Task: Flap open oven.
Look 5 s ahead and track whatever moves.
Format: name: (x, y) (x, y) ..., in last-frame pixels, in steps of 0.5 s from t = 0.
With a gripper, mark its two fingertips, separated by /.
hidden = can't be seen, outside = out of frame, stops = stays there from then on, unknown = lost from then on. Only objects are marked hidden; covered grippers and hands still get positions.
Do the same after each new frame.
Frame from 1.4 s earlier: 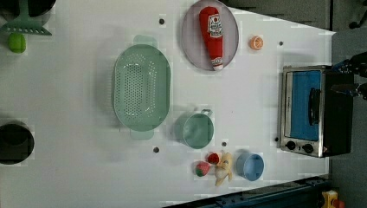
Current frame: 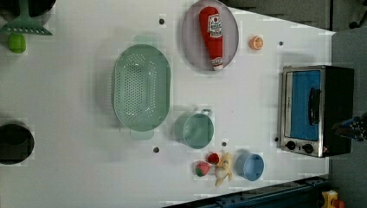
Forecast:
blue oven door with black handle: (305, 106) (305, 106) (305, 106) (305, 106) (305, 106) (305, 106) (304, 106) (298, 106) (285, 105) (276, 105) (274, 105)
black robot gripper: (332, 128)/(335, 132) (336, 119)/(339, 124) (330, 112)/(334, 115) (327, 113)/(331, 115) (319, 111)/(323, 113) (315, 109)/(319, 111) (312, 108)/(316, 110) (297, 107)/(302, 109) (274, 107)/(278, 109) (258, 107)/(263, 109) (249, 107)/(264, 108)

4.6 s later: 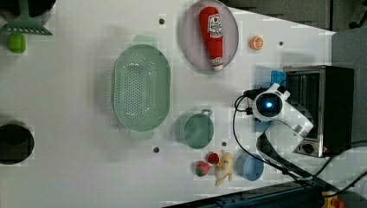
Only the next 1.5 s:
black robot gripper: (256, 107)/(261, 109) (248, 107)/(264, 108) (281, 103)/(294, 106) (329, 99)/(335, 104)

